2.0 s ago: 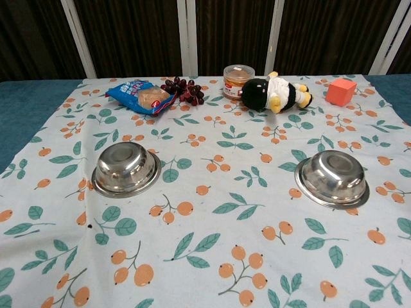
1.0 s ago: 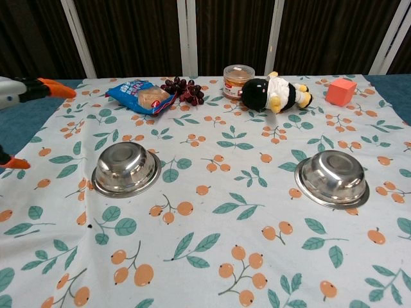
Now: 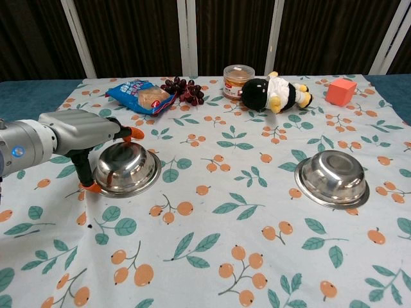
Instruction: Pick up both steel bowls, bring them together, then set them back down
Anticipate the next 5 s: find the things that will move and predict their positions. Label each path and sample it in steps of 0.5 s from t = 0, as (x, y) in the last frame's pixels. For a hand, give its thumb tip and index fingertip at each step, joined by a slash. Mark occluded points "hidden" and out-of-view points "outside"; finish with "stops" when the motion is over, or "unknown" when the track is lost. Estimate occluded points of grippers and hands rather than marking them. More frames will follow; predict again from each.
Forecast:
steel bowl: (126, 169) (129, 174) (129, 174) (129, 174) (130, 176) (134, 162) (119, 114) (85, 63) (77, 51) (80, 55) (89, 65)
left robot hand: (101, 191)/(144, 136) (104, 191)/(141, 144) (108, 189)/(150, 135) (114, 197)/(157, 144) (117, 200)/(156, 153) (120, 187)/(158, 138) (107, 145)/(143, 83) (79, 102)/(108, 22) (74, 97)/(101, 9) (76, 100)/(104, 10) (83, 107)/(112, 20)
right robot hand: outside outside outside outside outside outside outside (373, 201)/(311, 128) (341, 205)/(286, 143) (340, 202)/(289, 147) (353, 203)/(303, 155)

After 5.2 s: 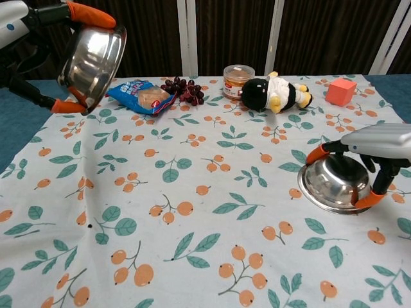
steel bowl: (92, 68) (92, 66) (70, 41) (99, 36) (143, 38) (178, 51) (176, 50) (165, 51) (168, 51) (185, 54) (178, 54)
steel bowl: (335, 184) (331, 174) (320, 123) (281, 90) (235, 64) (205, 63) (213, 61) (226, 60) (225, 60) (215, 62) (234, 54)
left robot hand: (86, 109)/(116, 24) (86, 108)/(115, 20) (76, 89)/(100, 4) (102, 89)/(129, 0) (138, 94)/(170, 0) (166, 107)/(209, 0) (166, 109)/(210, 0) (154, 108)/(201, 0) (156, 108)/(203, 0) (173, 113)/(218, 0) (167, 114)/(214, 0)
right robot hand: (355, 206)/(306, 162) (351, 196)/(305, 149) (329, 145)/(303, 94) (287, 90)/(274, 78) (240, 37)/(238, 74) (209, 32)/(207, 74) (218, 33)/(215, 72) (230, 34)/(227, 71) (231, 34)/(227, 71) (221, 32)/(219, 71) (242, 27)/(237, 65)

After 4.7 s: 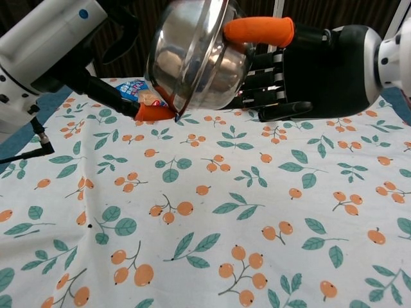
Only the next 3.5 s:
steel bowl: (187, 55) (169, 53) (146, 79) (137, 132) (134, 165) (128, 182) (132, 189) (132, 189)
steel bowl: (218, 58) (248, 51) (300, 60) (324, 147) (325, 174) (318, 186) stops
left robot hand: (176, 114)/(221, 0) (158, 114)/(207, 0) (132, 125)/(180, 31) (118, 166)/(168, 97) (114, 194)/(163, 137) (108, 206)/(159, 143) (115, 193)/(153, 122) (27, 166)/(67, 69)
right robot hand: (224, 30)/(222, 68) (258, 25)/(249, 62) (302, 69)/(300, 40) (342, 169)/(301, 119) (349, 195)/(294, 137) (342, 206)/(289, 141) (323, 198)/(283, 131) (391, 164)/(353, 83)

